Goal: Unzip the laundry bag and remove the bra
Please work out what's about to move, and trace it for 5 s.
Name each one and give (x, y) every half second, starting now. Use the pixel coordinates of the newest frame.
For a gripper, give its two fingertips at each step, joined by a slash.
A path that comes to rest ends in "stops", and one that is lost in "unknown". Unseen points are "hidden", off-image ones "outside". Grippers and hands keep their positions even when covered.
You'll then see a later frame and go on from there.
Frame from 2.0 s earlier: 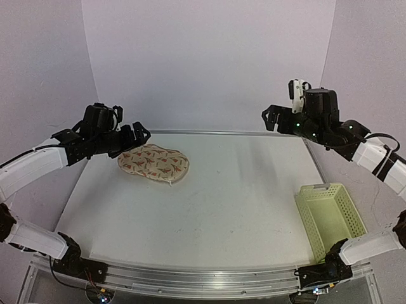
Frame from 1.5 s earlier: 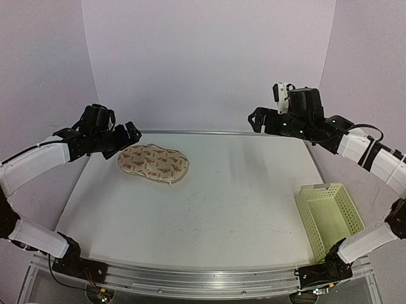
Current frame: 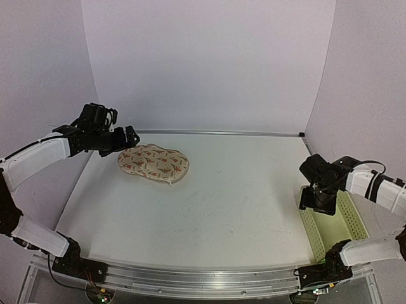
light green plastic basket: (332, 224) (331, 224) (323, 222) (302, 203) (266, 183) (248, 180) (245, 182) stops
robot's left gripper: (117, 147)/(139, 140) (117, 149)/(139, 143) (115, 147)/(137, 141) (108, 147)/(131, 141) (104, 148)/(127, 142) (103, 149)/(126, 143) (105, 151)/(128, 146) (108, 153)/(131, 149) (112, 152)/(133, 150) (115, 161)/(133, 155) (120, 163)/(132, 159)
robot's right gripper: (304, 207)/(323, 210) (300, 209)/(311, 211) (300, 204)/(301, 204) (279, 178)/(280, 178) (236, 162)/(237, 162) (217, 168)/(218, 168) (213, 170)/(217, 170) (211, 161)/(221, 162) (212, 150)/(226, 150) (212, 162)/(229, 162) (207, 162)/(225, 162)

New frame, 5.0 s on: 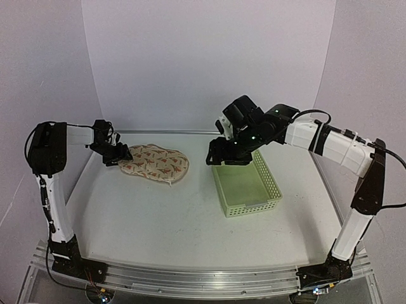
pink patterned mesh laundry bag: (154, 163) (158, 167) (152, 185) (150, 192) (152, 194) (154, 196) stops
robot's left gripper: (120, 163)/(132, 159) (125, 167)/(125, 167) (117, 189)/(118, 189) (112, 198)/(112, 198) (117, 204)/(117, 204) (117, 206)/(118, 205) (117, 207)/(117, 206) (117, 207)/(118, 207) (117, 207)/(118, 206) (117, 199)/(123, 193) (112, 184)/(125, 172)
robot's right gripper: (207, 162)/(225, 162) (202, 166)/(220, 166) (190, 191)/(209, 187) (195, 229)/(211, 217) (182, 226)/(197, 215) (180, 221)/(193, 213) (185, 219)/(193, 213) (187, 215)/(192, 213) (188, 216)/(188, 216) (186, 220)/(186, 220) (178, 220)/(178, 220)

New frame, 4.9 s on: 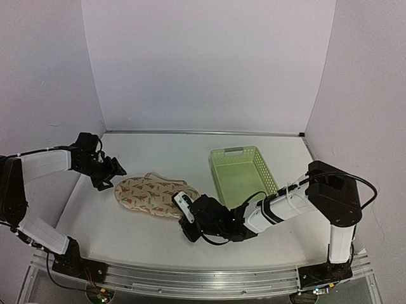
pink patterned mesh laundry bag: (157, 196) (150, 191) (145, 189) (142, 188) (143, 188) (151, 191) (156, 193) (161, 195) (167, 194) (175, 191) (177, 190)
robot's left gripper: (113, 185)/(126, 173) (114, 188)/(127, 173) (124, 211)/(135, 194) (134, 208)/(142, 195) (141, 202)/(141, 202) (142, 203)/(143, 203) (146, 205)/(146, 204) (147, 206)/(148, 206) (152, 207)/(153, 207) (158, 200)/(158, 199) (153, 193)/(157, 191)
robot's right gripper: (181, 221)/(181, 221) (161, 218)/(161, 218) (155, 219)/(155, 219) (150, 217)/(150, 217) (151, 216)/(151, 216) (162, 226)/(162, 226) (174, 228)/(174, 228) (191, 221)/(191, 221) (201, 219)/(201, 219) (202, 220)/(202, 220) (187, 224)/(187, 224)

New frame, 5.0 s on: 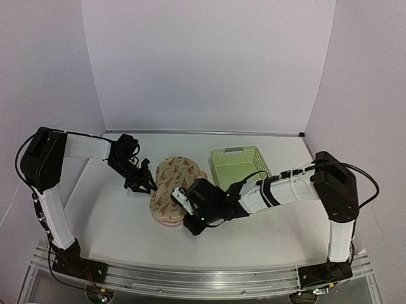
pink patterned mesh laundry bag: (177, 190) (173, 187) (169, 183) (167, 181) (167, 181) (167, 181) (170, 186) (173, 192) (171, 193) (169, 195) (164, 196)
dark red bra: hidden hidden hidden hidden hidden hidden (166, 191) (169, 197) (167, 199) (165, 200) (159, 200)
robot's left gripper: (151, 192)/(157, 189) (134, 182)/(146, 175) (128, 202)/(140, 189) (132, 206)/(139, 192) (138, 203)/(143, 191) (144, 199)/(144, 199) (145, 205)/(145, 204) (143, 208)/(144, 208) (140, 209)/(140, 209) (132, 201)/(132, 200) (126, 194)/(126, 194)
robot's right gripper: (186, 224)/(186, 224) (172, 221)/(172, 221) (156, 213)/(156, 213) (152, 212)/(152, 212) (152, 212)/(152, 212) (152, 213)/(152, 213) (165, 221)/(165, 221) (175, 223)/(175, 223) (185, 212)/(185, 212) (189, 201)/(189, 201) (202, 195)/(202, 195)

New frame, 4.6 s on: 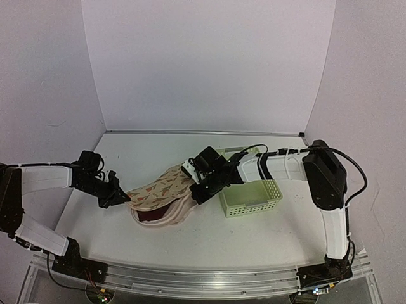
light green plastic basket: (245, 182) (244, 185) (244, 190) (243, 195) stops
pink patterned mesh laundry bag: (167, 196) (163, 196) (158, 197) (153, 195) (148, 192) (143, 190) (141, 189) (142, 187) (143, 186) stops
dark red bra: (164, 200) (157, 199) (152, 197) (148, 194) (143, 191) (140, 190) hidden hidden hidden hidden hidden
robot's left gripper: (129, 200)/(129, 199) (126, 194)/(126, 194) (126, 179)/(127, 178) (117, 169)/(125, 163) (110, 170)/(122, 158) (119, 203)/(130, 184) (135, 210)/(143, 190) (145, 210)/(152, 194) (151, 200)/(151, 200) (151, 199)/(151, 199) (143, 202)/(143, 202)
robot's right gripper: (195, 197)/(195, 197) (201, 199)/(201, 199) (191, 211)/(191, 211) (185, 210)/(185, 210) (180, 202)/(180, 202) (167, 210)/(167, 210) (160, 213)/(160, 213) (159, 215)/(159, 215) (161, 219)/(161, 219) (166, 218)/(166, 218) (173, 219)/(173, 219)

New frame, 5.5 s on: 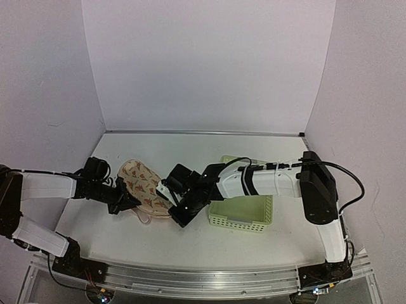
pink patterned mesh laundry bag: (146, 189) (152, 189) (154, 187) (153, 186) (151, 184) (151, 181) (151, 181) (152, 180) (152, 179) (155, 181) (157, 183)
dark red bra: hidden (155, 193) (155, 192) (152, 190) (150, 188) (149, 184) (149, 183) (149, 183) hidden hidden hidden
robot's left gripper: (140, 204)/(140, 203) (139, 200)/(139, 200) (144, 191)/(145, 190) (137, 189)/(140, 186) (125, 186)/(135, 177) (125, 214)/(133, 197) (137, 215)/(145, 195) (140, 212)/(145, 199) (142, 206)/(143, 205) (142, 207)/(143, 205) (138, 204)/(139, 203)
robot's right gripper: (177, 219)/(177, 219) (185, 219)/(185, 219) (177, 223)/(177, 223) (160, 223)/(160, 223) (155, 220)/(155, 220) (151, 215)/(151, 215) (151, 215)/(151, 215) (153, 218)/(153, 218) (155, 221)/(155, 221) (166, 221)/(166, 221) (172, 217)/(172, 217)

